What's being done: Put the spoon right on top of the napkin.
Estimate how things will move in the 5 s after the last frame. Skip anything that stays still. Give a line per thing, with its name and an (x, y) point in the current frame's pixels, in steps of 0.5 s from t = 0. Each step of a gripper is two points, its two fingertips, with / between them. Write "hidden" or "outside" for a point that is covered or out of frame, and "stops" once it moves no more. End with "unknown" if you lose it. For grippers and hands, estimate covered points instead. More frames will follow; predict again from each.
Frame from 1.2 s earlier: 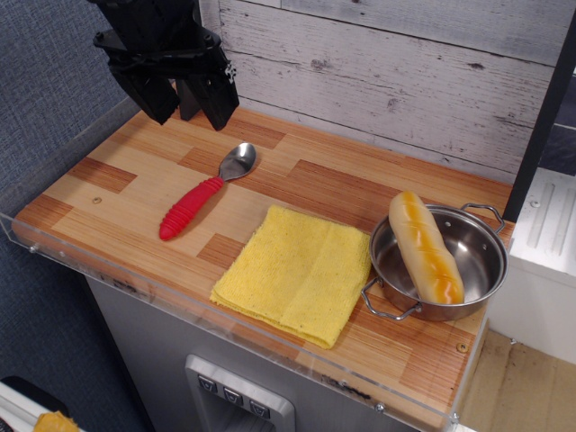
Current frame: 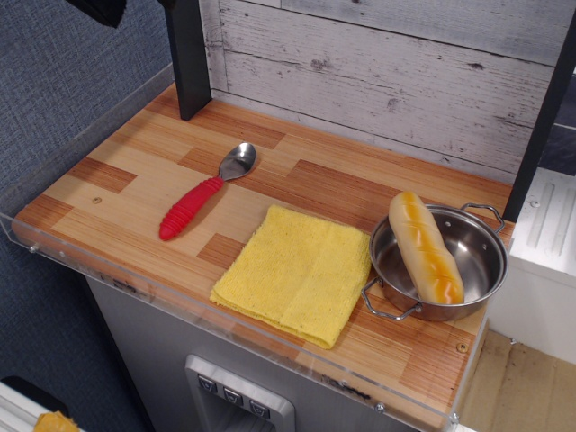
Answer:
spoon with red handle: (207, 190) (207, 190) (207, 190) (207, 190) (207, 190) (201, 189) (194, 188) (172, 157) (131, 81) (175, 110) (222, 154)
black robot gripper: (113, 25)/(171, 7) (125, 65)/(181, 65) (123, 123)/(176, 133) (109, 185)/(155, 194) (130, 203)/(173, 214) (155, 212)/(192, 224) (158, 212)/(189, 224) (140, 183)/(170, 194) (102, 113)/(133, 121) (141, 140)/(171, 150) (182, 176)/(208, 190)

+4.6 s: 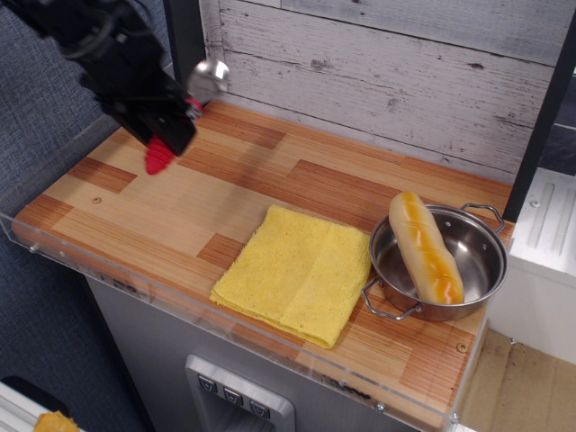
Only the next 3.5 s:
spoon with red handle: (184, 116) (228, 159) (259, 182) (290, 206) (309, 220) stops
black robot gripper: (149, 146)/(179, 156) (187, 178)/(214, 192) (215, 184)/(245, 203) (243, 191)/(275, 215) (247, 185)/(282, 209) (212, 159)/(255, 178) (178, 134)/(228, 148) (151, 113)/(206, 123)

